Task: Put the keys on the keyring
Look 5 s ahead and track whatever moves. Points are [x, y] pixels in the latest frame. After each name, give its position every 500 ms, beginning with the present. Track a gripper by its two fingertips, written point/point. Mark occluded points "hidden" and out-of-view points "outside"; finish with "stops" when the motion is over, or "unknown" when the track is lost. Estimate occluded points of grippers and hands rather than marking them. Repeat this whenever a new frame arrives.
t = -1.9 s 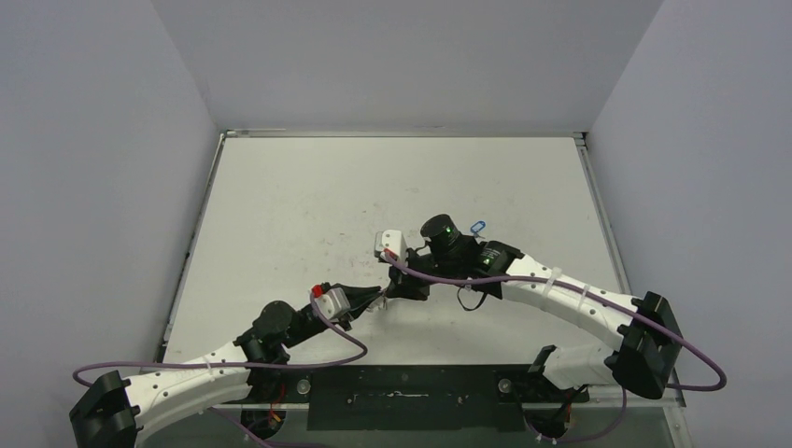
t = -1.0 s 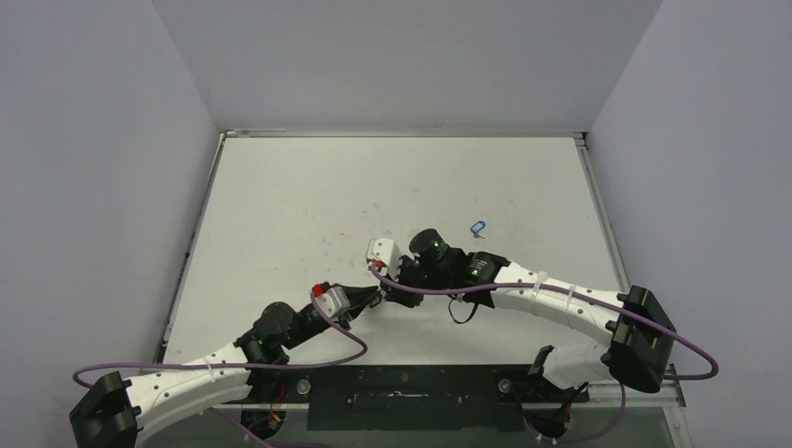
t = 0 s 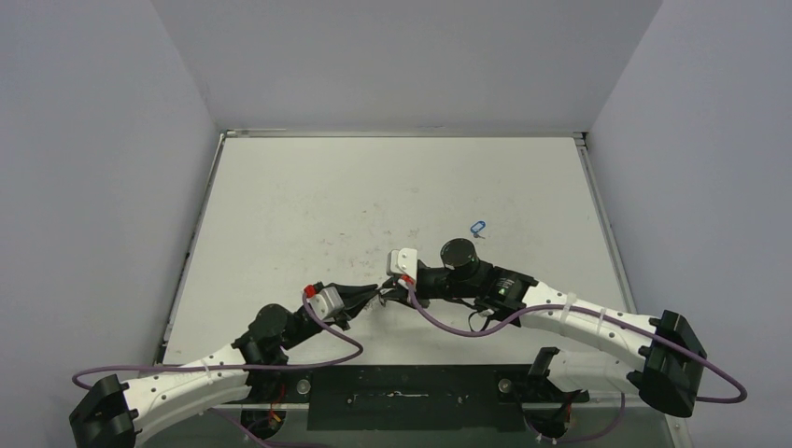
metal keyring plate: [376, 299] [375, 301] [376, 300] [377, 299] [378, 301] [383, 307] [390, 314] [392, 313] [389, 308] stops

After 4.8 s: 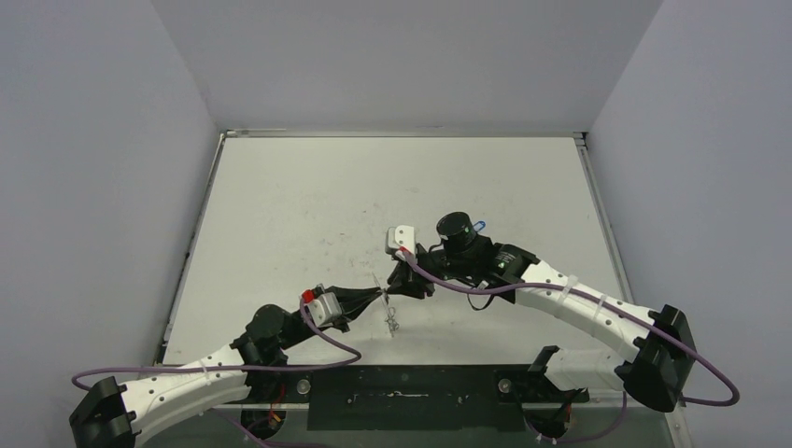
metal keyring plate: [386, 303] [383, 305] [379, 304] [345, 298] [339, 295] [354, 298] [364, 301] stops
key with black tag: [387, 296] [387, 294] [383, 295] [351, 289] hidden hidden [412, 308] [411, 308] hidden hidden hidden
robot's left gripper: [380, 288]/[381, 291] [379, 287]/[381, 290] [376, 286]/[377, 289] [337, 277]/[339, 280] [355, 283]/[357, 286] [396, 276]/[402, 287] [361, 247]/[387, 265] [311, 289]/[344, 285] [306, 312]/[339, 299] [328, 300]/[354, 287] [330, 300]/[354, 288]
robot's right gripper: [387, 290]/[387, 281] [387, 291]/[387, 288] [392, 299]/[396, 272] [397, 284]/[415, 247] [409, 284]/[434, 255] [438, 264]/[471, 247] [433, 280]/[467, 267] [405, 302]/[433, 284] [388, 313]/[407, 296] [382, 317]/[396, 307] [377, 319]/[389, 310]

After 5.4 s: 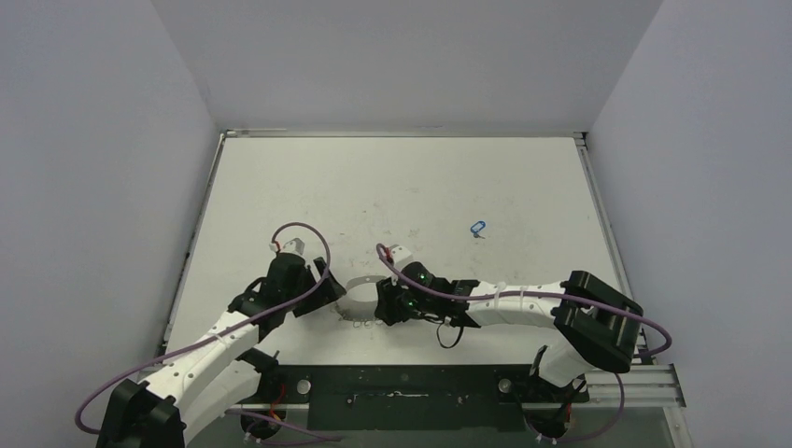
robot's left gripper: [318, 302]/[343, 291] [352, 310]/[375, 309] [360, 310]/[381, 322] [364, 308]/[376, 321] [362, 310]/[375, 323] [365, 301]/[385, 312] [371, 301]/[390, 304] [344, 294]/[361, 290] [296, 285]/[317, 275] [263, 285]/[285, 271] [265, 283]/[288, 271]
robot's right gripper: [377, 313]/[389, 306] [395, 290]/[406, 285] [406, 288]/[418, 284] [408, 289]/[420, 285] [410, 289]/[422, 286] [411, 298]/[423, 293] [410, 299]/[423, 294] [405, 303]/[419, 296] [362, 293]/[375, 283] [333, 304]/[343, 295] [330, 301]/[338, 296]

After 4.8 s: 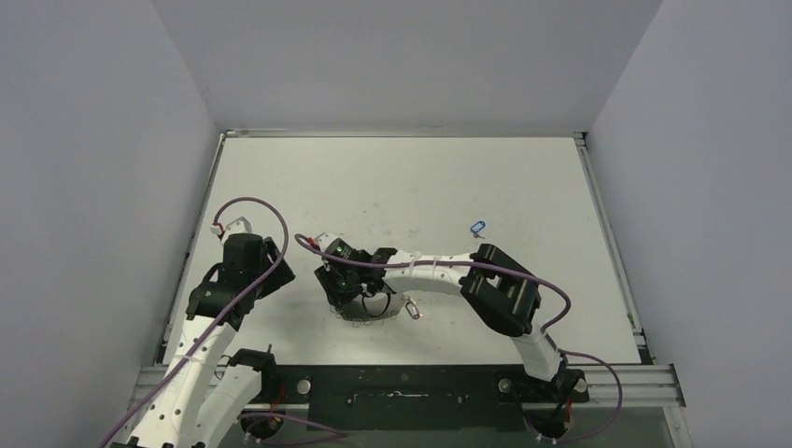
metal keyring plate: [369, 299] [371, 299] [373, 288] [388, 287] [393, 299] [384, 309] [389, 317] [389, 315] stops
key with black tag: [413, 309] [415, 309] [403, 303] [409, 298] [409, 310] [387, 330] stops
robot's left gripper: [265, 284]/[288, 271] [266, 281]/[289, 269] [281, 270]/[305, 263] [326, 251]/[340, 257] [379, 287]/[388, 304] [371, 278]/[380, 298] [371, 284]/[379, 302] [380, 288]/[385, 303] [384, 294]/[387, 303] stops
robot's right gripper: [331, 302]/[339, 295] [332, 298]/[334, 297] [357, 278]/[359, 276] [381, 258]/[382, 255] [379, 273]/[380, 270] [382, 284]/[382, 281] [389, 295]/[390, 292] [388, 297]/[389, 294] stops

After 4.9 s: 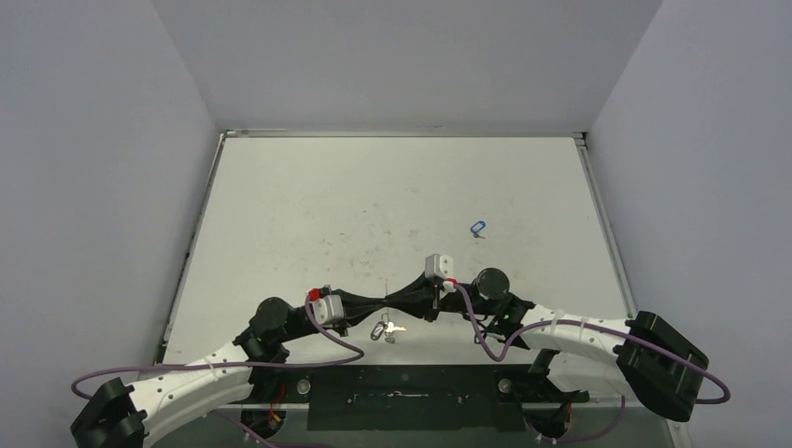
metal keyring plate: [387, 311] [388, 308] [389, 306] [385, 304] [385, 304] [384, 304] [380, 304] [381, 303] [378, 302] stops
robot's left gripper: [385, 299]/[386, 302] [384, 293]/[385, 296] [384, 289]/[385, 292] [384, 294]/[385, 297] [385, 295]/[385, 298] [385, 295]/[385, 298] [370, 280]/[377, 299] [367, 282]/[376, 301] [372, 282]/[375, 289] stops
robot's right gripper: [384, 301]/[385, 297] [388, 306]/[391, 288] [390, 295]/[391, 279] [390, 301]/[389, 291] [387, 302]/[386, 288] [385, 296]/[385, 292] [382, 293]/[382, 290] [380, 290]/[381, 286] [377, 286]/[377, 283] [376, 284]/[377, 281] [381, 296]/[383, 280]

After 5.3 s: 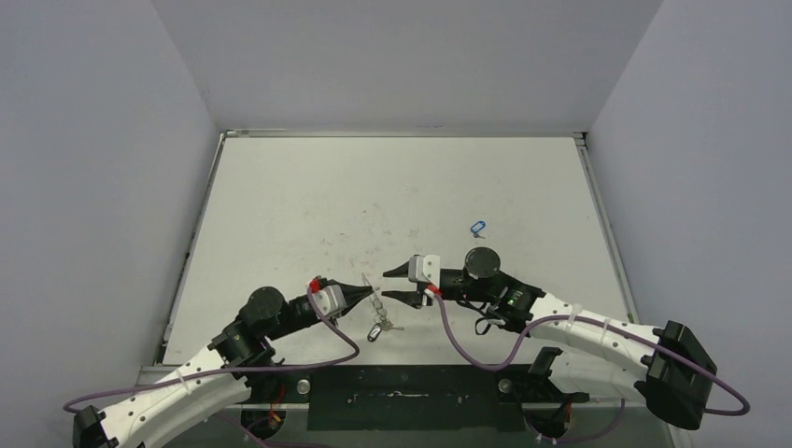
key with blue tag: [478, 229] [478, 229] [478, 229] [478, 229] [478, 229] [478, 229] hidden hidden [474, 228] [471, 228] [456, 235]
robot's right gripper: [381, 292]/[382, 275] [378, 296]/[377, 293] [377, 295]/[376, 292] [375, 295]/[375, 291] [375, 297]/[375, 276] [376, 280]/[392, 238] [430, 216]/[464, 212] [471, 232]/[489, 238] [469, 225]/[477, 228] [471, 228]/[473, 229] [460, 230]/[462, 231]

